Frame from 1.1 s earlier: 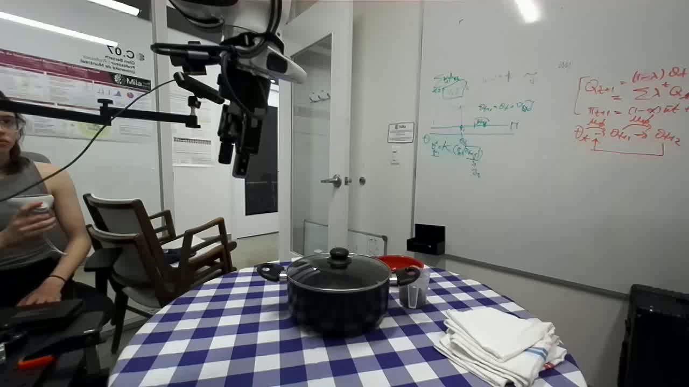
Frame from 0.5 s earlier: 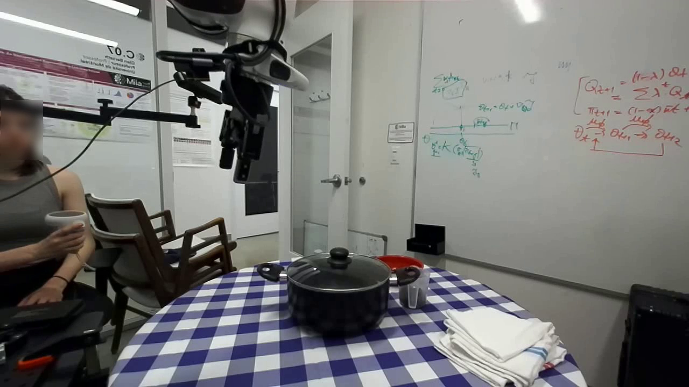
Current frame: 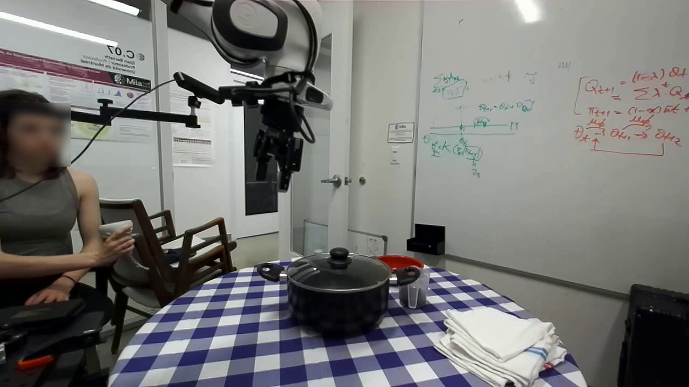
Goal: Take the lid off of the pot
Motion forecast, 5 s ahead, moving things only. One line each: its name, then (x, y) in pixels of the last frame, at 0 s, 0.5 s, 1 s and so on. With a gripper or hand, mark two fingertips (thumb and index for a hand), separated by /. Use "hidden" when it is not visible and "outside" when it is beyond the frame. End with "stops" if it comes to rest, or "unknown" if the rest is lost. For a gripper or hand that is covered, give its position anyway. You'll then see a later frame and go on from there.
human hand on the left: (129, 227)/(134, 238) (139, 246)/(143, 255) (139, 257)/(144, 266) (138, 264)/(142, 273) (138, 270)/(141, 279) (137, 277)/(140, 286) (139, 279)/(143, 288) stops
human hand on the right: (36, 297)/(24, 304) (20, 296)/(8, 303) outside outside outside outside outside outside outside outside outside
gripper: (282, 193)/(261, 183) (321, 200)/(301, 193) (339, 222)/(318, 214) (342, 233)/(322, 225) (339, 246)/(319, 237) (337, 254)/(318, 244) (338, 257)/(319, 246) (341, 260)/(322, 248) (344, 263)/(325, 250) (347, 263)/(328, 251) (345, 264)/(334, 256)

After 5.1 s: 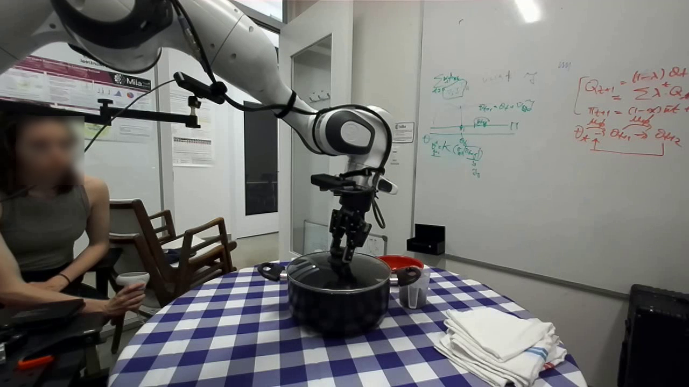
glass pot lid with black knob: (339, 269) (342, 267) (355, 234) (331, 241) (277, 284) (236, 323) (220, 351) (235, 362) (252, 370) (261, 381) (263, 383)
human hand on the left: (142, 283)/(145, 291) (131, 249)/(136, 257) (90, 212)/(99, 223) outside outside outside (3, 293)/(15, 307) (3, 296)/(14, 308) outside outside outside
gripper: (345, 263)/(334, 255) (346, 261)/(336, 255) (363, 226)/(352, 222) (352, 194)/(343, 190) (283, 262)/(286, 248) (230, 315)/(242, 296) (216, 344)/(233, 324) (232, 351)/(247, 332) (253, 363)/(266, 343) (257, 376)/(271, 355) (256, 380)/(275, 349)

